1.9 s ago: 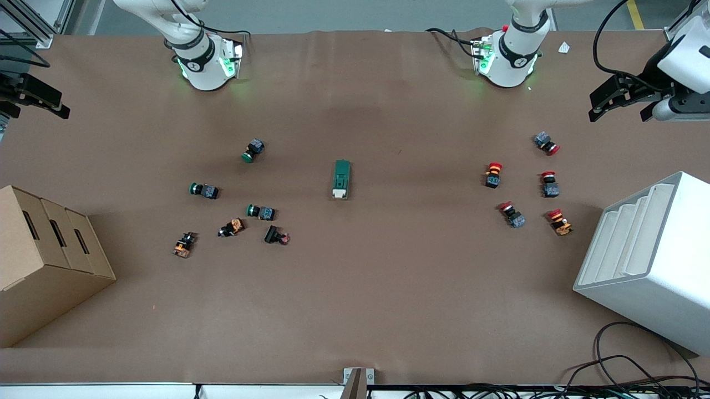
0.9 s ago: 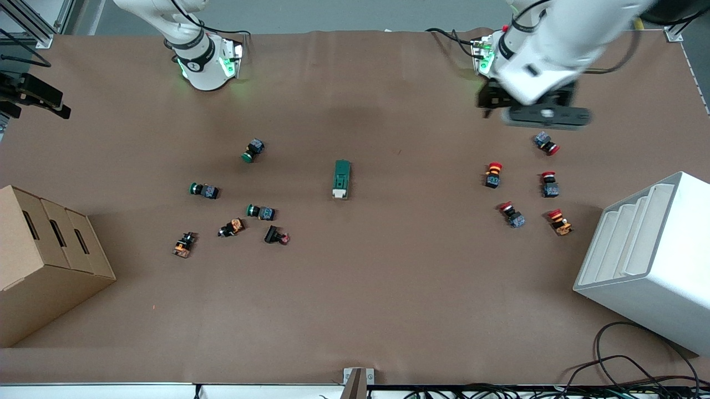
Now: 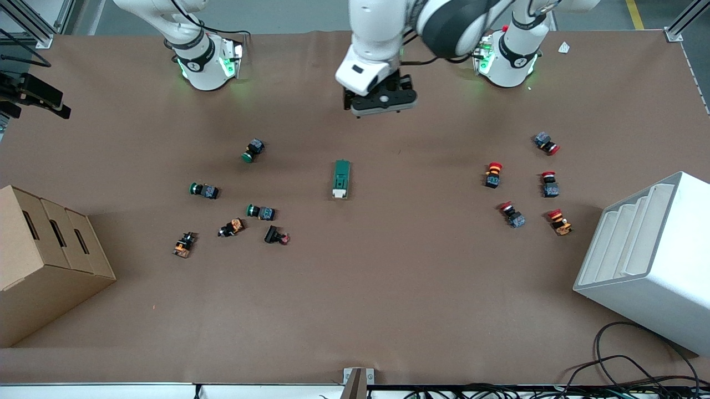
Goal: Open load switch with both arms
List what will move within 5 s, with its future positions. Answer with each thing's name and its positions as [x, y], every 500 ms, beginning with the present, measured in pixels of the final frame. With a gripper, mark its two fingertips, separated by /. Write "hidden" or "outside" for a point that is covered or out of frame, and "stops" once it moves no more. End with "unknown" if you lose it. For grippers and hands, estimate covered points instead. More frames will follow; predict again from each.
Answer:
robot's left gripper: [362, 114]/[399, 109] [338, 125]/[370, 117] [325, 137]/[354, 128] [321, 142]/[347, 134] [330, 143]/[356, 139] [329, 149]/[356, 148] [331, 161]/[358, 162] stops
robot's right gripper: [21, 114]/[68, 114] [21, 114]/[68, 114] [20, 114]/[66, 114] [22, 128]/[67, 129] [70, 154]/[108, 163] [187, 172]/[215, 195] [287, 179]/[298, 209] [322, 178]/[327, 208] [327, 174]/[331, 203] [329, 176]/[334, 204] [330, 168]/[335, 196]

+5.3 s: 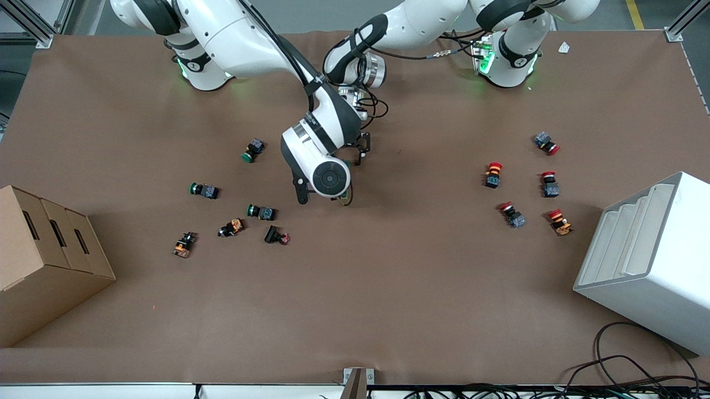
robot's left gripper: [333, 164]/[359, 166] [333, 164]/[359, 166] [333, 164]/[359, 166] [333, 164]/[359, 166] [333, 164]/[359, 166] [333, 164]/[359, 166] [332, 164]/[359, 166] [332, 163]/[358, 163] [323, 156]/[349, 153] [320, 154]/[351, 150] [370, 150]/[409, 148]
robot's right gripper: [327, 158]/[333, 186] [333, 147]/[340, 176] [333, 143]/[340, 171] [334, 139]/[341, 167] [335, 138]/[342, 166] [326, 151]/[338, 178] [244, 184]/[272, 205] [129, 202]/[167, 207] [66, 199]/[106, 199] [50, 197]/[93, 197] [50, 188]/[93, 187]

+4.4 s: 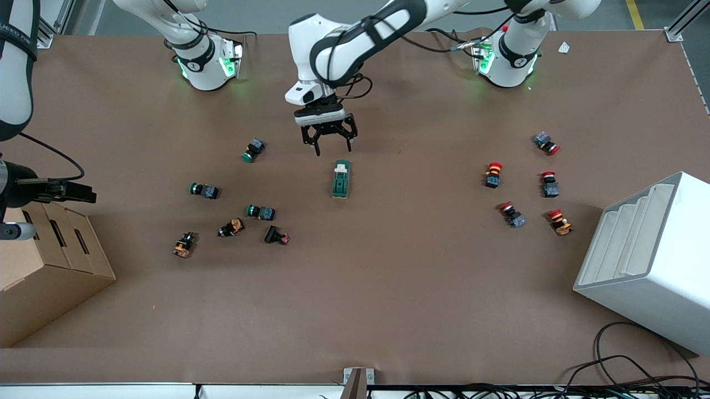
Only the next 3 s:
robot's left gripper: [320, 156]/[349, 151] [348, 152]/[385, 149] [442, 155]/[488, 156] [525, 158]/[577, 158] [602, 138]/[653, 142] [606, 120]/[657, 123] [606, 116]/[657, 118]
robot's right gripper: [50, 199]/[93, 198] [54, 189]/[96, 188] [42, 173]/[86, 172] [34, 150]/[80, 149] [26, 118]/[74, 119] [27, 107]/[74, 108] [28, 112]/[76, 112]

